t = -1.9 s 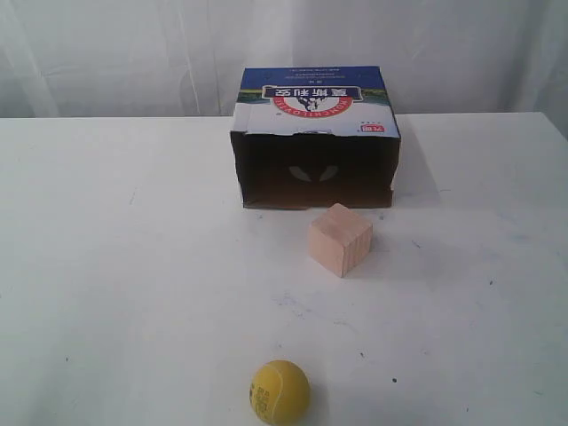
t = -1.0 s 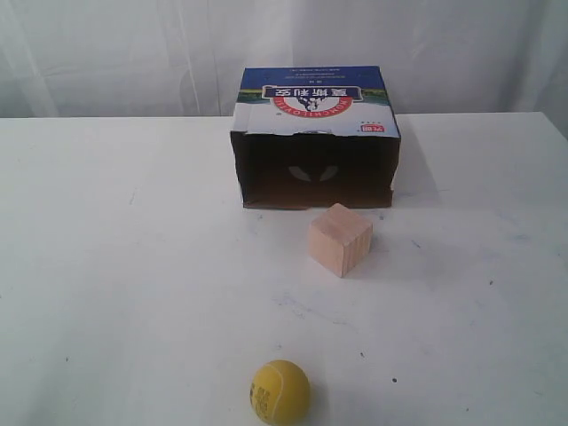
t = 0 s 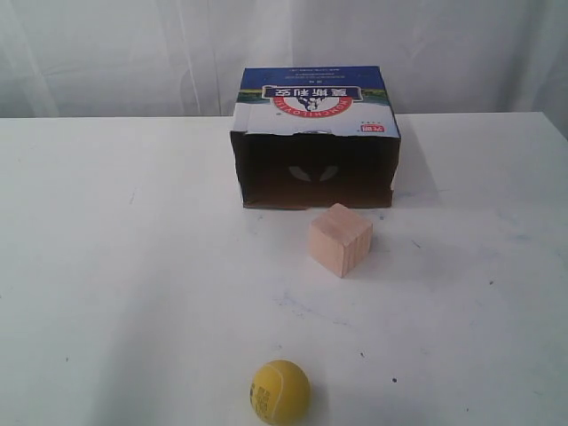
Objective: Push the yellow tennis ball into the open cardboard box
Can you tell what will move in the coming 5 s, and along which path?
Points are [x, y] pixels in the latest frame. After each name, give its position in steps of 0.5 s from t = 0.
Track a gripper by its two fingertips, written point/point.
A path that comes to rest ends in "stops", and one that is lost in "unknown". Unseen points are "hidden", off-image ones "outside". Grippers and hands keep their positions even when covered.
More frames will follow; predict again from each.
yellow tennis ball: [280, 392] [280, 392] [280, 392] [280, 392] [282, 385] [282, 353] [279, 332] [282, 319] [286, 301] [295, 284] [280, 264]
robot's left gripper: outside [100, 282]/[103, 282] [273, 343]/[274, 346] [293, 372]/[294, 375] [292, 386]/[292, 389] [303, 298]/[304, 300] [289, 291]/[291, 293] [301, 294]/[303, 296] [300, 253]/[302, 255] [310, 266]/[311, 267] [298, 245]/[300, 246]

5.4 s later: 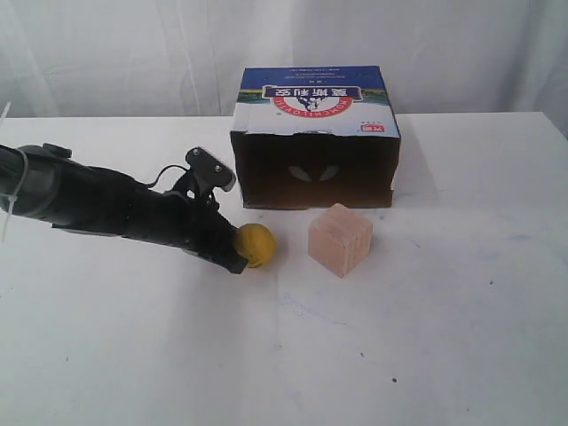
yellow tennis ball: [253, 245] [249, 241] [243, 228] [246, 228] [248, 225] [250, 218] [255, 209] [260, 207] [268, 193] [279, 169] [290, 145]
robot's left gripper: [245, 240]/[247, 242] [214, 229]/[216, 230] [247, 179]/[249, 181] [245, 206]/[247, 207] [247, 199]/[249, 200] [229, 211]/[231, 212] [235, 213]/[236, 213] [239, 220]/[241, 221] [268, 244]/[269, 245] [287, 181]/[288, 182] [275, 220]/[276, 220]

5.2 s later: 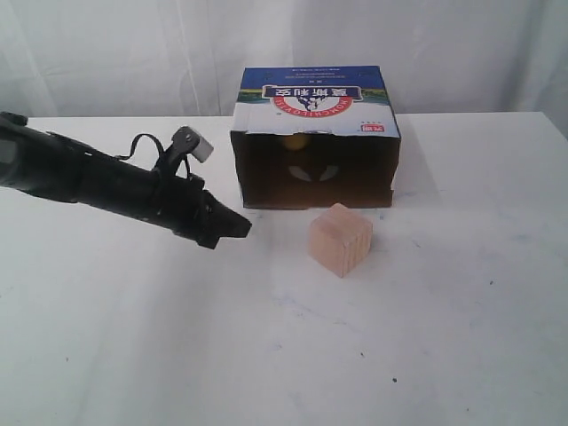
yellow tennis ball: [295, 135] [287, 142] [279, 149] [290, 136] [288, 131] [275, 138] [280, 139] [290, 139] [281, 134] [272, 130] [278, 131]
robot's left gripper: [251, 230]/[252, 231] [132, 147]/[135, 148] outside outside outside outside outside outside outside outside outside

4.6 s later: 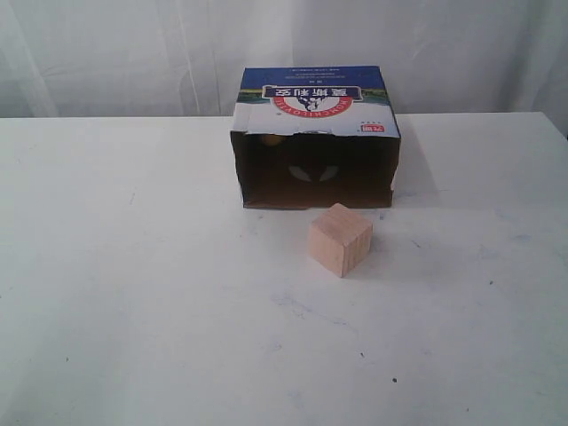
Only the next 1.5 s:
yellow tennis ball: [272, 130] [280, 131] [289, 137] [287, 142]

